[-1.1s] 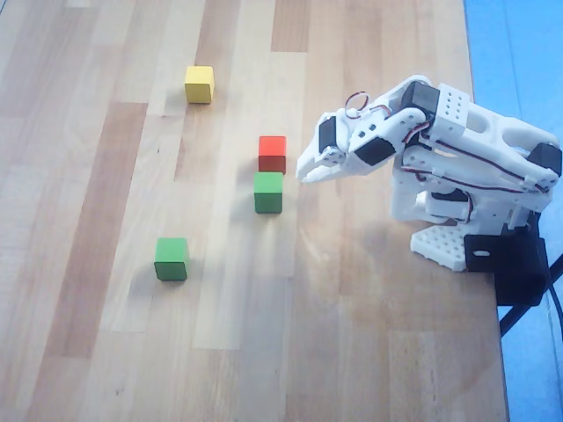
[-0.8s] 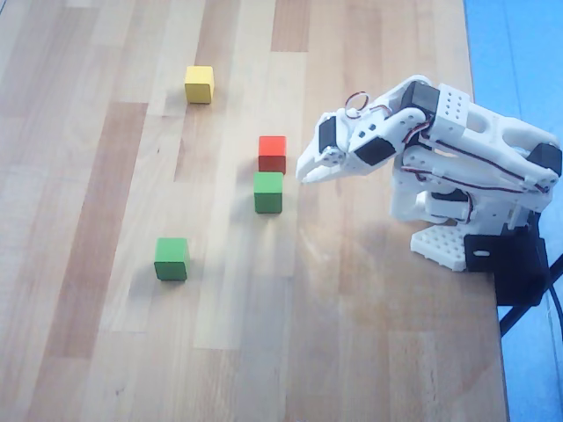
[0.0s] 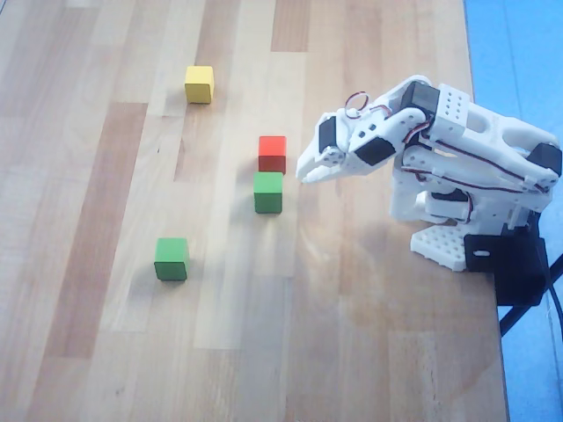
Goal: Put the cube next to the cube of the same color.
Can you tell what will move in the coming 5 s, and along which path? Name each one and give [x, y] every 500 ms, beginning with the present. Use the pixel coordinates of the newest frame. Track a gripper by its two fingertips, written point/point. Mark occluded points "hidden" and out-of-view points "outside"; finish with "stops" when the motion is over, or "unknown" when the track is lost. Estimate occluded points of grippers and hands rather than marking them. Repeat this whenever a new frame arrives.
green cube: [268, 193] [268, 193] [268, 193] [268, 193] [268, 193] [271, 192] [274, 192] [265, 177] [210, 133] [182, 162] [177, 196]
white robot gripper: [297, 177]/[303, 182] [297, 178]/[303, 183] [303, 160]/[313, 165] [275, 162]/[305, 167] [242, 168]/[295, 172] [240, 176]/[292, 179] [254, 185]/[293, 188] [247, 172]/[285, 176] [190, 125]/[228, 134] [162, 154]/[201, 164] [159, 190]/[196, 196]

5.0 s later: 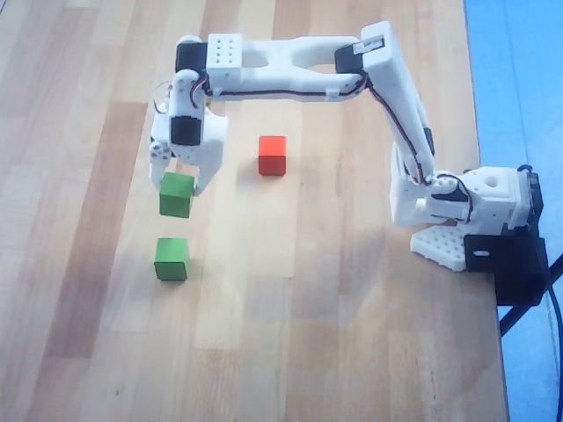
green cube: [177, 194] [175, 207] [178, 220] [182, 228] [179, 229] stops
white robot gripper: [158, 189]/[196, 194] [156, 201]/[194, 206] [159, 213]/[198, 218] [148, 221]/[201, 226] [126, 203]/[195, 216] [150, 129]/[214, 152] [198, 105]/[245, 128] [244, 135]/[271, 150] [289, 165]/[297, 173] [298, 171]/[303, 178] [298, 171]/[303, 178]

